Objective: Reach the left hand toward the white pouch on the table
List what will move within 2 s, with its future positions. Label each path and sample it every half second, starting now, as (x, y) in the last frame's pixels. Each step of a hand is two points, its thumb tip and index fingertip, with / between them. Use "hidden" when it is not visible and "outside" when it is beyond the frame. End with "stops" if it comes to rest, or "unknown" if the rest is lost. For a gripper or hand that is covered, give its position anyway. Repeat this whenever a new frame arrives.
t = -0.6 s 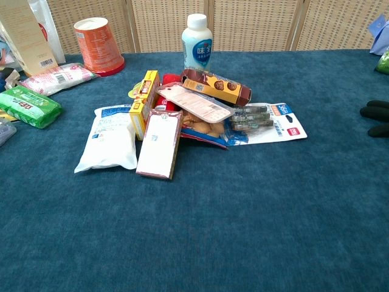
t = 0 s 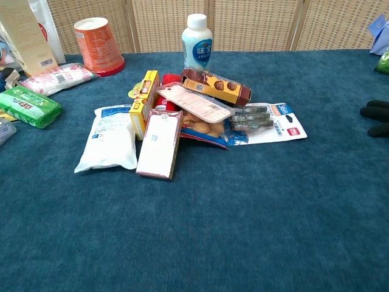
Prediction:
yellow box: (145, 103) (145, 103) (148, 102) (156, 102) (160, 103)
white box with maroon border: (160, 144) (160, 144) (161, 145) (168, 147) (175, 148)
red canister: (168, 96) (168, 96) (170, 96) (174, 97) (177, 99)
flat pink package: (194, 102) (194, 102) (197, 103) (206, 104) (215, 106)
blue biscuit bag: (203, 123) (203, 123) (205, 123) (213, 122) (219, 121)
correction tape blister pack: (264, 124) (264, 124) (265, 124) (271, 124) (277, 123)
left robot hand: outside (27, 148)/(93, 106) (67, 159)/(135, 125) (80, 161)/(144, 134) (80, 165)/(136, 142)

